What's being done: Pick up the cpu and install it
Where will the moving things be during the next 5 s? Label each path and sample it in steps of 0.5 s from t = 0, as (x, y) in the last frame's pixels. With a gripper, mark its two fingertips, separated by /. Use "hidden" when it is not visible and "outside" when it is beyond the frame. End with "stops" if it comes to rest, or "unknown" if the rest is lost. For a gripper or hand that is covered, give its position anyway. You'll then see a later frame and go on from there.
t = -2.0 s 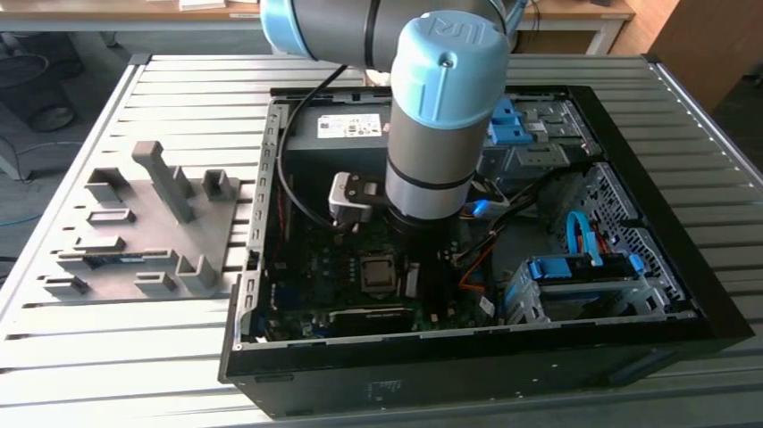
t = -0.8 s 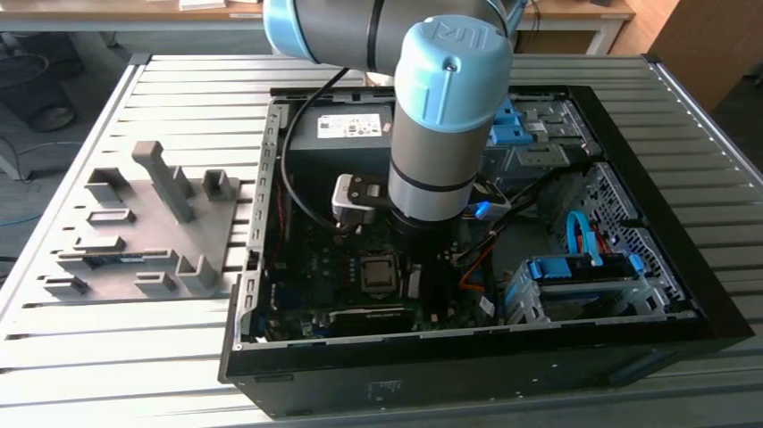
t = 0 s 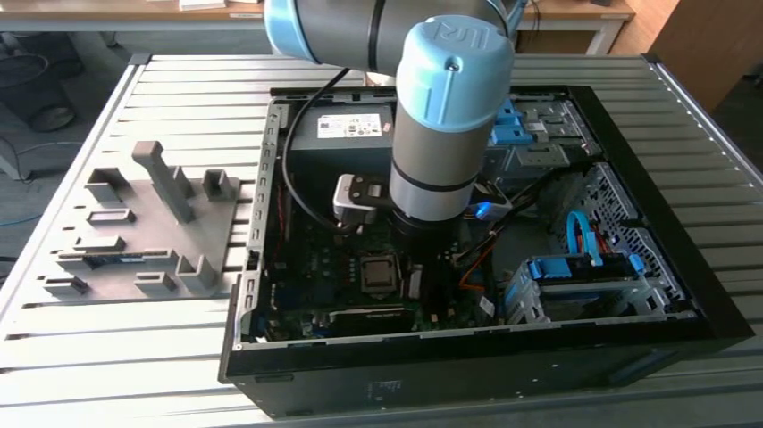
gripper: (414, 290)/(414, 290) (415, 290)/(415, 290) (415, 290)/(415, 290) (415, 289)/(415, 289) (415, 288)/(415, 288) (411, 288)/(411, 288) (406, 287)/(406, 287) (404, 287)/(404, 287) stops

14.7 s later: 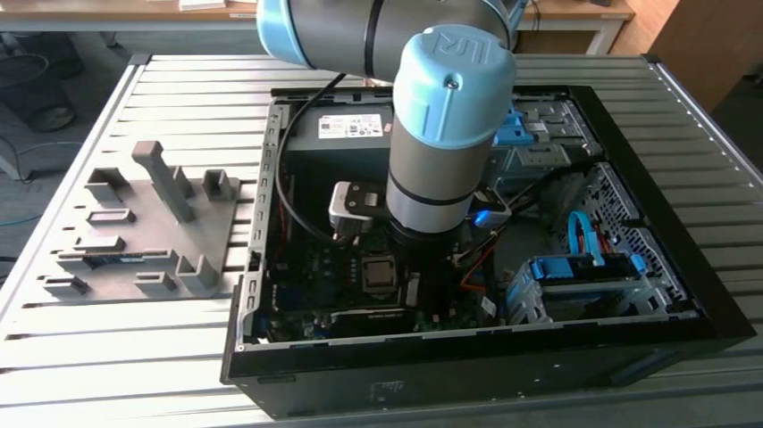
gripper: (411, 293)/(411, 293) (411, 294)/(411, 294) (412, 294)/(412, 295) (412, 291)/(412, 291) (414, 284)/(413, 284) (413, 282)/(413, 282) (402, 278)/(402, 278) (392, 273)/(392, 274) (391, 267)/(391, 267) (392, 262)/(392, 262) (392, 252)/(392, 252)

